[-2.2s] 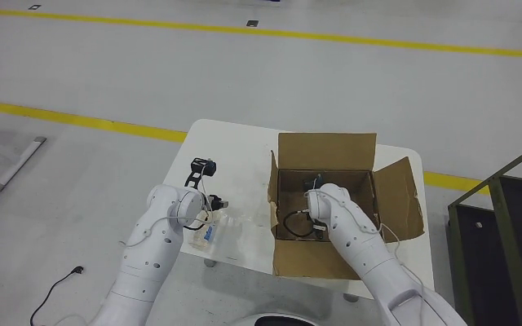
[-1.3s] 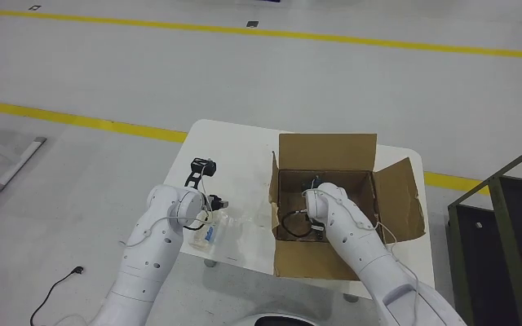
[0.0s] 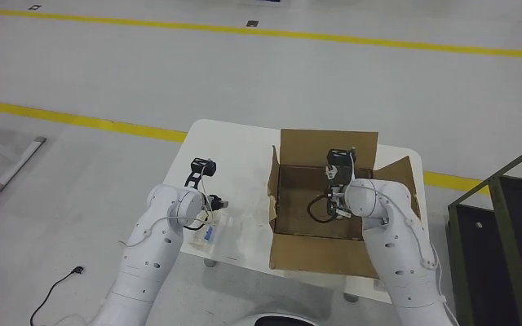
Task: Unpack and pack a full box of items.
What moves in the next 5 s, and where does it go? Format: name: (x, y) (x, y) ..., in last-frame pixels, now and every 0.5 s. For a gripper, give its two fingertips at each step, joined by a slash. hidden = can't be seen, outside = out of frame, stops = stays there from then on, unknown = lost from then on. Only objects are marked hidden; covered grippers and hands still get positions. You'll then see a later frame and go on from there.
green-handled adjustable wrench: (331, 191) (335, 182) (372, 162) (420, 168) (430, 201) (417, 238) (406, 262) (404, 267) (403, 267) (403, 267) hidden
robot's right gripper: (328, 194)/(330, 194) (328, 196)/(330, 196) (362, 161)/(363, 161) (428, 167)/(430, 168) (428, 203)/(430, 204) (413, 248)/(415, 249) (405, 264)/(407, 265) (402, 272)/(408, 273) (406, 248)/(430, 255) (414, 168)/(414, 168) (344, 207)/(345, 207)

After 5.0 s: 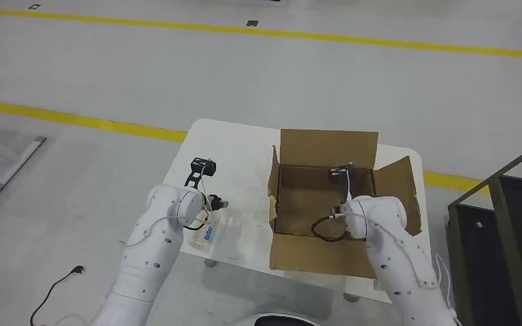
round metal flange: (339, 213) hidden hidden hidden hidden hidden hidden hidden hidden hidden (330, 185)
robot's right gripper: (344, 207)/(345, 207) (333, 209)/(353, 206) (333, 212)/(353, 209) (331, 214)/(350, 210) (335, 214)/(341, 213) (323, 217)/(328, 216) (321, 222)/(332, 220) (319, 222)/(334, 219) (318, 223)/(336, 219) (323, 215)/(330, 214) (327, 186)/(334, 185)

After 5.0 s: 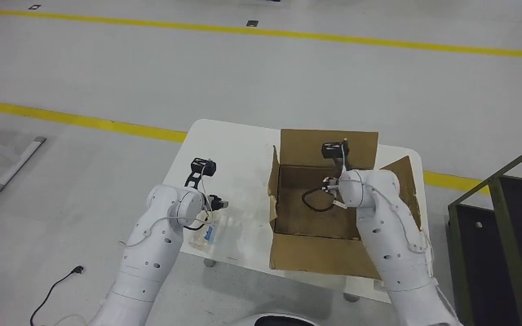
round metal flange: (330, 185) (418, 155) (427, 211) (434, 257) (427, 264) (421, 272) stops
robot's right gripper: (327, 186)/(334, 185) (413, 154)/(422, 157) (445, 214)/(453, 219) (431, 257)/(439, 261) (422, 269)/(431, 273) (418, 271)/(427, 275) (411, 252)/(445, 269) (420, 224)/(420, 224) (427, 198)/(428, 198) (433, 186)/(433, 187) (439, 192)/(440, 193)

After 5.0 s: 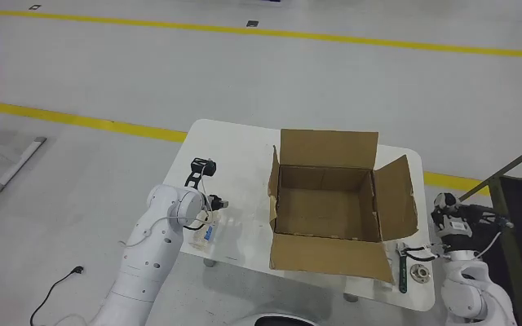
clear bottle with blue label: (206, 225) (206, 225) (206, 225) (206, 225) (206, 225) (205, 223) (204, 222) (203, 215) (200, 201) (197, 196) (197, 196)
robot's left gripper: (190, 194)/(230, 205) (190, 194)/(230, 205) (199, 198)/(235, 216) (188, 214)/(222, 232) (187, 216)/(222, 232) (180, 216)/(214, 228) (187, 215)/(215, 227) (196, 212)/(213, 219) (192, 197)/(211, 201) stops
robot's right gripper: (439, 192)/(440, 193) (464, 201)/(464, 201) (464, 202)/(465, 202) (464, 202)/(465, 202) (464, 202)/(465, 202) (464, 202)/(465, 202) (464, 202)/(465, 202) (462, 198)/(464, 199) (422, 188)/(456, 200) (389, 207)/(425, 220) (378, 206)/(402, 216)

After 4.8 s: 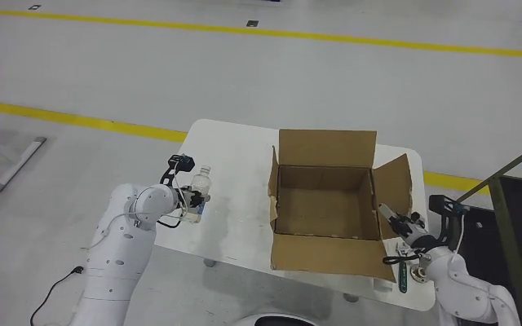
cardboard box: (327, 201) (322, 200) (309, 203) (295, 205) stops
clear bottle with blue label: (197, 196) (197, 196) (201, 172) (204, 148) (205, 143) (241, 141) (273, 156) (286, 178) (292, 196) (290, 204) (287, 207)
robot's left gripper: (191, 194)/(210, 198) (191, 194)/(210, 198) (190, 190)/(210, 194) (195, 147)/(216, 152) (199, 142)/(220, 148) (235, 126)/(255, 132) (275, 170)/(292, 169) (276, 170)/(293, 169) (289, 204)/(309, 205) (284, 201)/(304, 202) (280, 206)/(301, 209)
robot's right gripper: (377, 206)/(410, 219) (389, 210)/(389, 210) (363, 224)/(363, 224) (355, 218)/(363, 230) (383, 198)/(402, 215) (415, 185)/(437, 194) (448, 185)/(448, 185) (437, 188)/(437, 189) (435, 189)/(435, 189) (433, 192)/(434, 192) (430, 192)/(430, 192)

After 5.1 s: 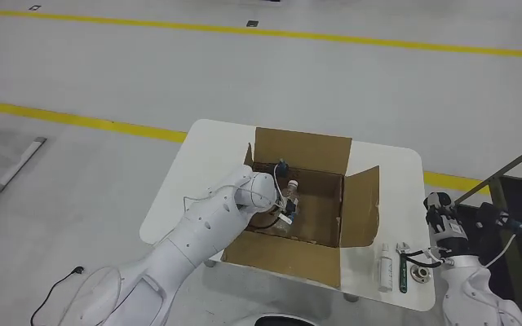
clear bottle with blue label: (286, 208) (277, 210) (268, 212) stops
white spray bottle: (384, 267) (384, 267) (384, 267) (384, 267) (384, 267) (384, 267) (384, 267) (384, 267) (390, 254) (407, 205) (376, 186)
robot's left gripper: (277, 209)/(298, 212) (269, 213)/(291, 215) (258, 209)/(299, 211) (266, 182)/(307, 192) (243, 159)/(288, 164) (230, 160)/(275, 163) (230, 160)/(275, 163) (230, 160)/(275, 163) (230, 160)/(275, 163) (230, 160)/(275, 163) (198, 151)/(245, 148)
robot's right gripper: (430, 192)/(430, 192) (431, 193)/(431, 193) (429, 193)/(430, 193) (404, 224)/(404, 224) (384, 250)/(420, 248) (369, 257)/(415, 256) (367, 261)/(412, 261) (375, 264)/(390, 265) (379, 255)/(392, 256) (413, 189)/(423, 194) (352, 181)/(359, 183)

